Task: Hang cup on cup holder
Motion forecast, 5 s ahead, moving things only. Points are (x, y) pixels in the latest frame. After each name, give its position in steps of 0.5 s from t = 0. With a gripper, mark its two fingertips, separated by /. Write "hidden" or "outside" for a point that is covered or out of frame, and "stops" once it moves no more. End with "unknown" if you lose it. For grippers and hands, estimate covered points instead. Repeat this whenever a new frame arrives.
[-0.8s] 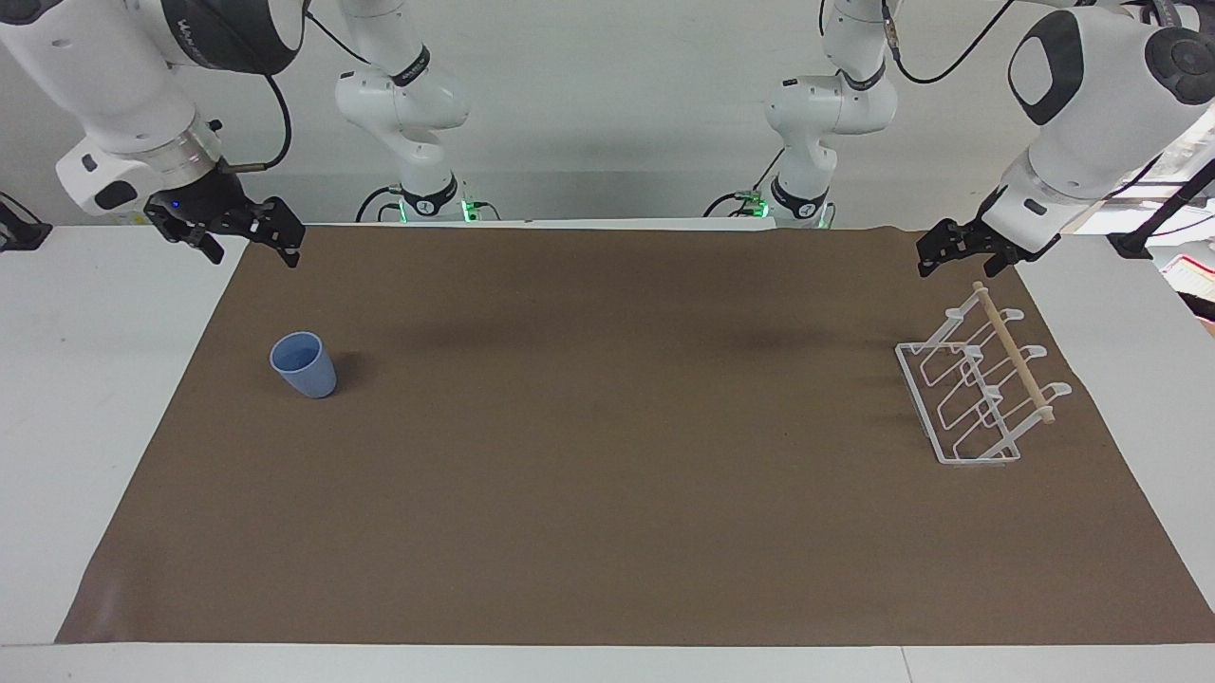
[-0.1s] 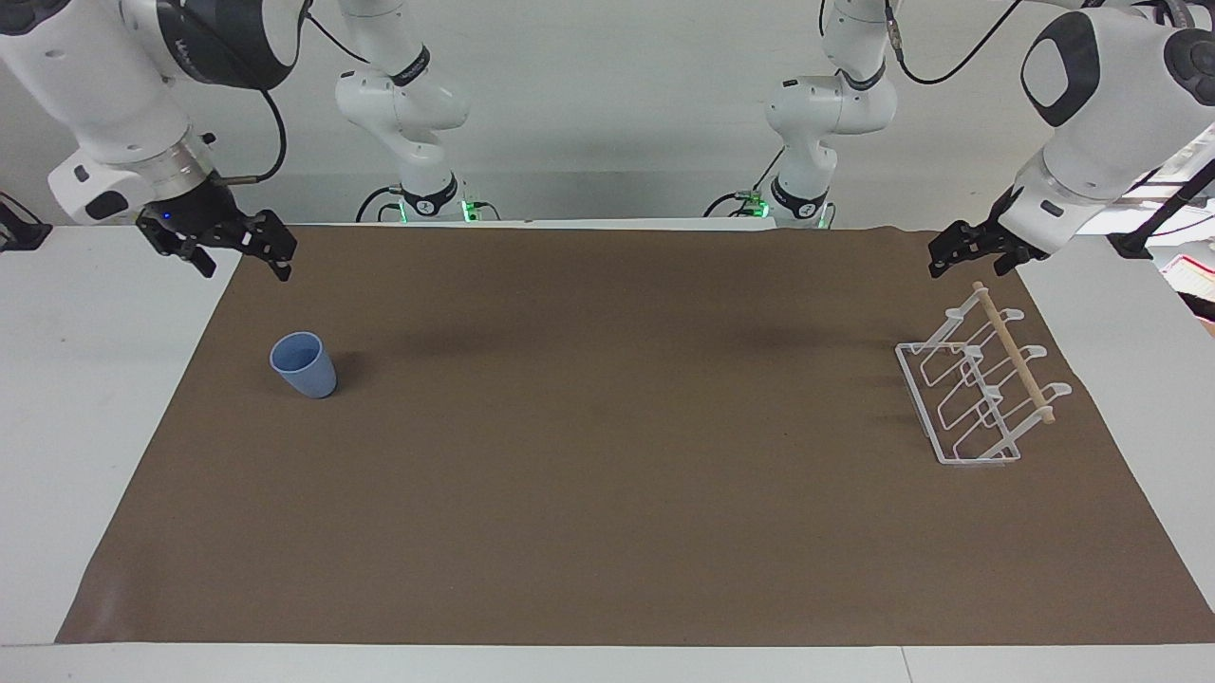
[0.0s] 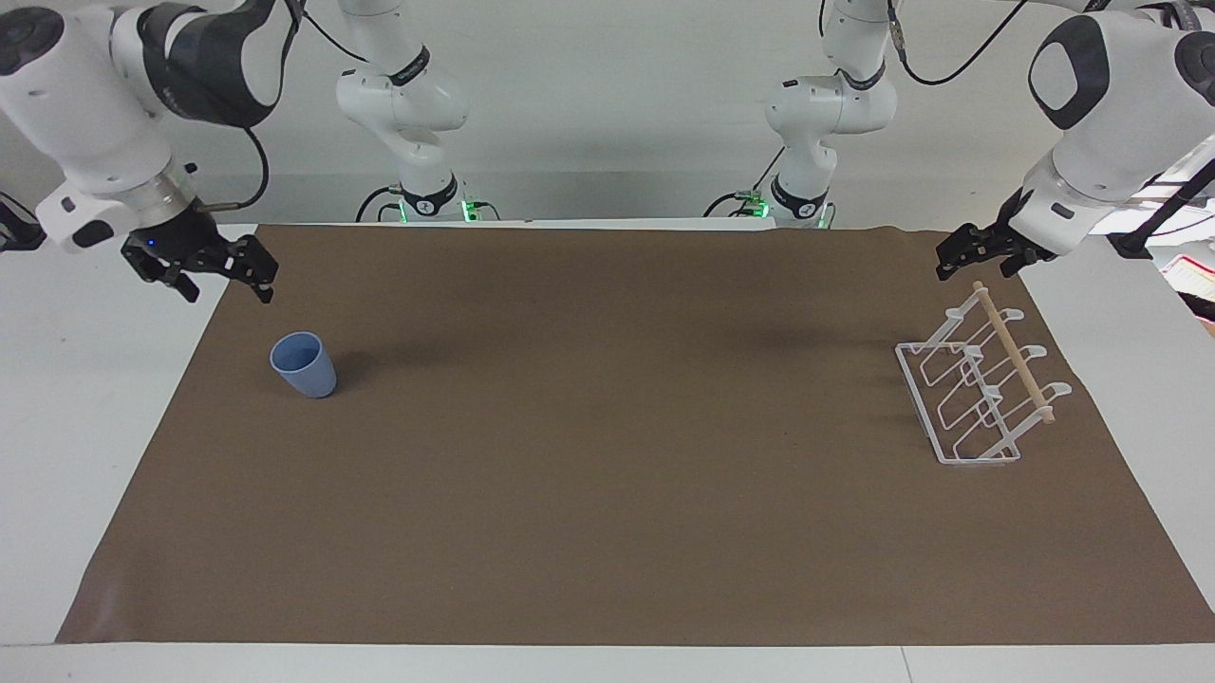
blue plastic cup: (304, 364) (304, 364) (304, 364) (304, 364) (312, 351) (417, 304) (618, 281) (698, 270) (722, 263) (726, 259) (759, 269)
left gripper: (192, 300)/(266, 302) (232, 368)/(296, 362) (240, 371)/(300, 361) (265, 372)/(301, 359) (291, 359)/(307, 344) (389, 317)/(398, 299) (586, 295)/(596, 276) (665, 281)/(675, 262) (688, 273)/(699, 254) (692, 269)/(704, 250) (689, 282)/(704, 263)
right gripper: (942, 279)/(1004, 277) (945, 285)/(1010, 281) (945, 282)/(1010, 279) (947, 281)/(1010, 279) (945, 286)/(1000, 274) (901, 291)/(921, 291) (833, 244)/(837, 286) (778, 231)/(780, 283) (747, 239)/(749, 289) (742, 242)/(736, 293) (775, 257)/(763, 304)

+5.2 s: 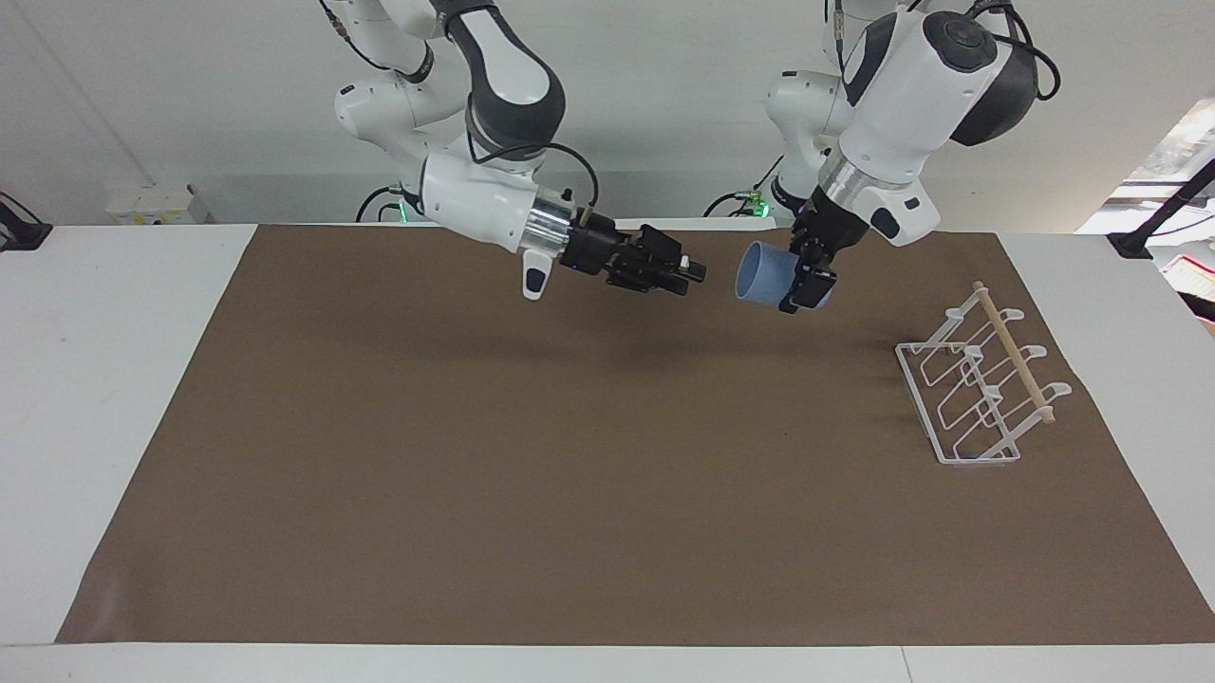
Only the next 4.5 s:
blue plastic cup: (782, 277) (901, 319) (981, 353) (1025, 375) (1024, 384) (1006, 392) (977, 410) stops
left gripper: (685, 292)/(704, 273) (474, 321)/(513, 301) (322, 300)/(384, 292) (251, 260)/(325, 259) (268, 254)/(343, 250) stops
right gripper: (799, 268)/(788, 311) (905, 314)/(897, 351) (975, 337)/(969, 387) (1018, 348)/(1013, 410) (1019, 355)/(1015, 418) (1001, 363)/(997, 424) (992, 368)/(978, 429) (1041, 307)/(1015, 369) (986, 314)/(980, 325) (930, 294)/(995, 283)

